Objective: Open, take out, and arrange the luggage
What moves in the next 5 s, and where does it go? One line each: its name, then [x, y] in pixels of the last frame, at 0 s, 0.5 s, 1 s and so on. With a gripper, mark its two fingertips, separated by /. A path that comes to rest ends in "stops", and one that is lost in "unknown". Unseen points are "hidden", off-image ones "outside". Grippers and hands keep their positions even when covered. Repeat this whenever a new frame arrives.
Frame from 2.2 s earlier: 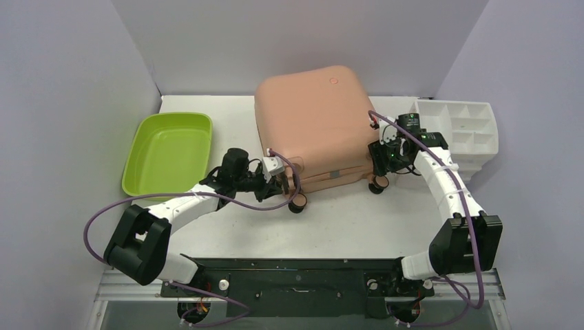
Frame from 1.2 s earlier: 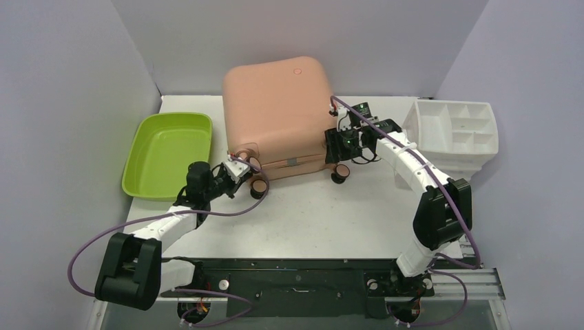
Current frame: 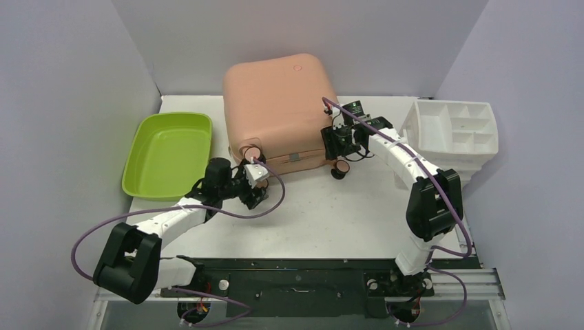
pink hard-shell suitcase: [281, 117] [280, 118] [276, 121] [269, 122] [274, 119] [281, 117] stops
robot's left gripper: [260, 178]/[270, 196] [255, 186]/[259, 208] [246, 185]/[242, 209] [238, 164]/[238, 192] [220, 145]/[226, 172] [207, 133]/[224, 150] [228, 127]/[246, 141] [248, 124]/[263, 142] [263, 131]/[273, 150] [246, 129]/[254, 143] [246, 126]/[254, 140]
robot's right gripper: [325, 159]/[338, 154] [326, 162]/[341, 152] [325, 165]/[339, 154] [295, 183]/[305, 168] [325, 155]/[342, 147] [341, 145]/[361, 138] [303, 155]/[317, 141] [275, 184]/[285, 169] [262, 183]/[271, 172] [253, 181]/[261, 171] [253, 180]/[260, 171]

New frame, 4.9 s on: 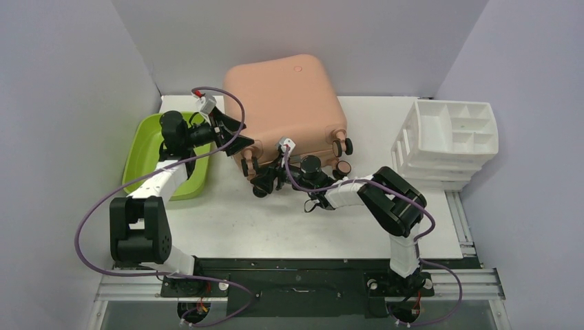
robot's left gripper: [246, 126]/[254, 140] [250, 125]/[258, 140] [252, 126]/[260, 142] [256, 127]/[263, 144] [268, 131]/[274, 150] [264, 130]/[268, 148] [235, 121]/[246, 131] [229, 124]/[244, 131] [232, 124]/[247, 131] [235, 124]/[251, 131] [238, 124]/[253, 131]

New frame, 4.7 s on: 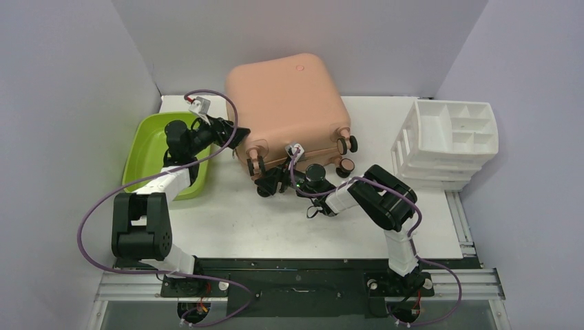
robot's left gripper: [236, 124]/[252, 131] [239, 124]/[254, 132] [242, 125]/[257, 134] [250, 126]/[260, 136] [278, 127]/[285, 142] [291, 134]/[297, 152] [292, 151]/[293, 154] [283, 151]/[283, 152] [274, 150]/[274, 151] [257, 149]/[258, 150] [251, 147]/[255, 152]
robot's right gripper: [256, 180]/[264, 173] [255, 180]/[262, 174] [261, 174]/[262, 173] [278, 176]/[279, 175] [291, 173]/[292, 172] [315, 164]/[316, 163] [338, 158]/[339, 158] [331, 156]/[340, 153] [345, 142]/[354, 136] [351, 151]/[360, 146] [325, 168]/[332, 161]

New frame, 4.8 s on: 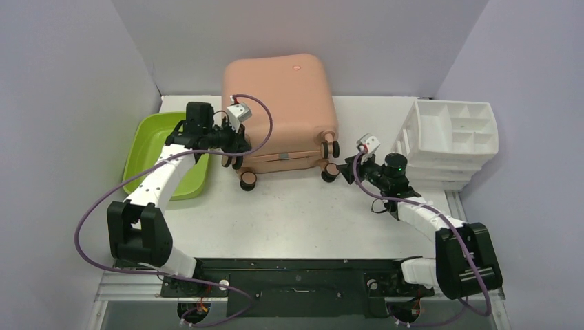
robot's left gripper: [250, 147]/[251, 148] [251, 145]/[258, 152] [259, 140]/[265, 147] [260, 143]/[266, 149] [257, 147]/[258, 148] [257, 148]/[258, 149] [256, 149]/[258, 150] [257, 149]/[258, 150] [257, 149]/[258, 151] [256, 149]/[257, 150] [253, 148]/[253, 149]
robot's right gripper: [336, 166]/[344, 160] [305, 175]/[312, 169] [298, 170]/[306, 166] [300, 162]/[303, 161] [312, 159]/[313, 159] [305, 170]/[312, 167] [292, 177]/[302, 171] [294, 169]/[305, 165] [296, 159]/[304, 156] [301, 157]/[303, 157] [303, 157]/[304, 156]

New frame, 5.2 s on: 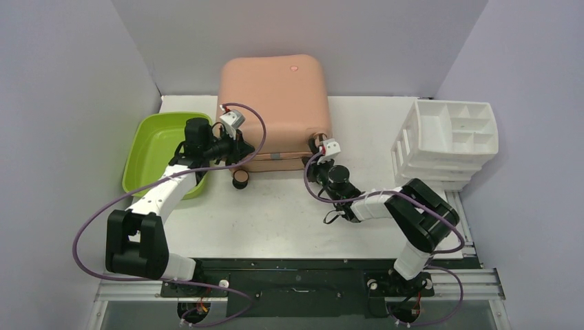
robot's left gripper: [253, 148]/[253, 149] [252, 148]/[253, 149] [251, 148]/[251, 148] [250, 149]/[250, 150] [251, 150]/[252, 150] [252, 150]/[252, 150] [252, 150]/[252, 151] [252, 151]/[252, 151] [252, 155]/[252, 155] [248, 164]/[248, 164] [242, 162]/[243, 163]
robot's right gripper: [305, 157]/[306, 156] [316, 153]/[319, 152] [305, 156]/[314, 153] [298, 161]/[309, 157] [293, 173]/[303, 169] [292, 166]/[300, 164] [297, 162]/[299, 161] [305, 164]/[306, 163] [316, 160]/[317, 159] [321, 154]/[322, 154] [323, 152]/[325, 152]

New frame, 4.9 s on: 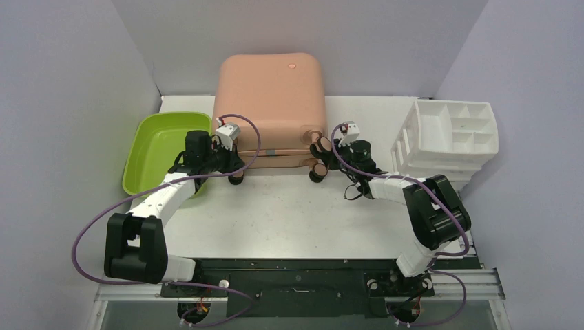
pink hard-shell suitcase: [270, 113] [266, 115] [265, 115] [265, 116] [265, 116] [268, 117] [283, 122] [296, 126] stops
robot's left gripper: [242, 163]/[243, 163] [232, 161]/[232, 161] [235, 156]/[246, 162] [199, 89]/[222, 94] [212, 92]/[228, 89] [224, 82]/[241, 82] [254, 71]/[271, 77] [292, 81]/[304, 90] [238, 109]/[258, 124] [209, 129]/[232, 144] [209, 118]/[231, 132]
robot's right gripper: [321, 154]/[323, 153] [357, 123]/[358, 123] [333, 127]/[342, 127] [330, 112]/[341, 114] [321, 99]/[334, 102] [318, 112]/[331, 114] [321, 131]/[334, 129] [329, 154]/[347, 141] [336, 168]/[353, 150] [334, 183]/[347, 162] [323, 191]/[333, 172]

